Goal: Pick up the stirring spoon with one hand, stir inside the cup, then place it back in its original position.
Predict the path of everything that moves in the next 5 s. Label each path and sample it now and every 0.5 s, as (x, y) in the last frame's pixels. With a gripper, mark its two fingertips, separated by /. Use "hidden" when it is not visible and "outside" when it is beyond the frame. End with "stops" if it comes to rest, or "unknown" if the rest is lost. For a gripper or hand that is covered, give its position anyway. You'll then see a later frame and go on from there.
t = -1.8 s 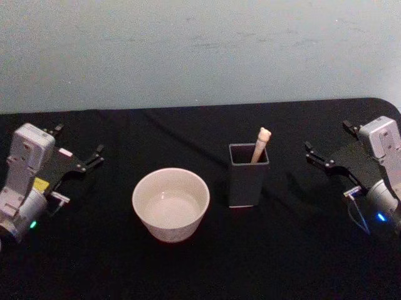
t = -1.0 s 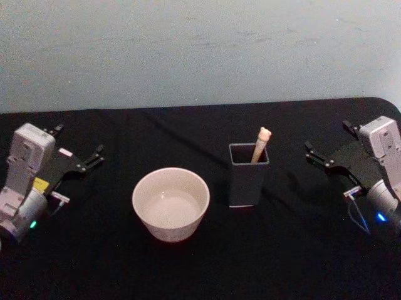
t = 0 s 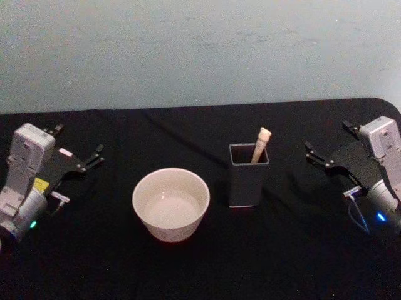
metal spoon with beige handle: (254, 164) (254, 164) (254, 164) (254, 164) (254, 164) (254, 164) (254, 163) (251, 158) (239, 146) (226, 135) (214, 123)
robot's right gripper: (310, 145)/(346, 125) (298, 147)/(333, 128) (266, 154)/(295, 137) (246, 141)/(275, 125) (245, 141)/(274, 125) (249, 138)/(269, 127) (257, 135)/(264, 131) (254, 127)/(261, 123) (263, 99)/(270, 94) (260, 77)/(267, 70) (218, 94)/(224, 87)

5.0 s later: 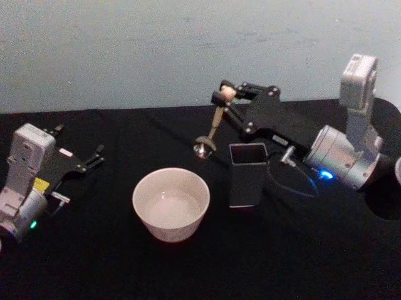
metal spoon with beige handle: (214, 123) (185, 156) (172, 168) (168, 176) (180, 174) (176, 176) (172, 177) (176, 175) (184, 183) (175, 189) (169, 187)
robot's right gripper: (218, 94)/(224, 87) (184, 130)/(189, 121) (167, 147)/(172, 139) (161, 157)/(165, 148) (174, 156)/(179, 147) (174, 179)/(178, 169) (159, 167)/(163, 158) (168, 152)/(173, 143) (182, 160)/(187, 151) (167, 181)/(171, 171) (161, 156)/(166, 148)

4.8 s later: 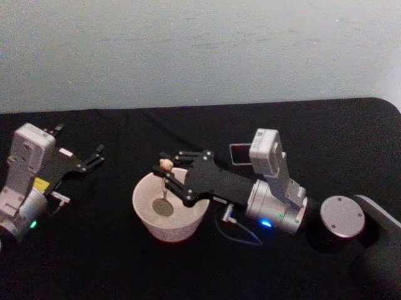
metal spoon with beige handle: (164, 189) (176, 184) (188, 179) (182, 178) (175, 176) (176, 175) (181, 187) (170, 192) (169, 179) (175, 171) (177, 168)
robot's right gripper: (157, 167)/(162, 159) (169, 151)/(174, 143) (182, 157)/(187, 149) (163, 180)/(168, 170) (158, 158)/(163, 149) (166, 153)/(172, 144) (180, 161)/(185, 152) (160, 179)/(164, 170) (157, 154)/(163, 146) (168, 148)/(173, 140) (168, 146)/(173, 138)

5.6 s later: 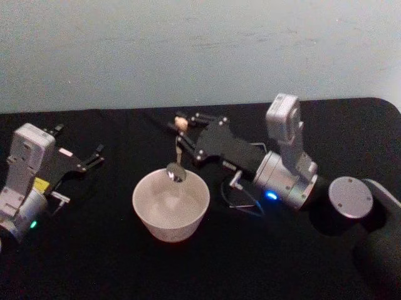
metal spoon with beige handle: (179, 151) (205, 108) (236, 105) (253, 114) (253, 129) (253, 144) (255, 155) (254, 162) (253, 166) (255, 165) (256, 164)
robot's right gripper: (172, 125)/(178, 118) (206, 73)/(214, 66) (249, 65)/(257, 59) (258, 83)/(265, 77) (253, 98)/(261, 93) (255, 115)/(263, 111) (258, 125)/(265, 121) (258, 134)/(265, 130) (256, 139)/(263, 135) (255, 139)/(264, 134) (247, 141)/(271, 130)

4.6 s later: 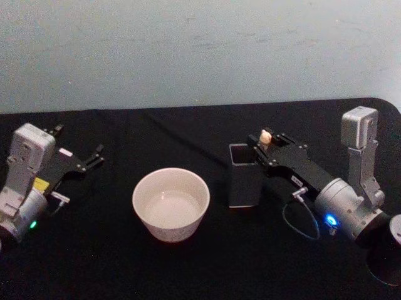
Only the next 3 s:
robot's right gripper: (253, 139)/(265, 133) (245, 142)/(272, 129) (253, 112)/(287, 97) (291, 113)/(330, 101) (280, 148)/(315, 135) stops

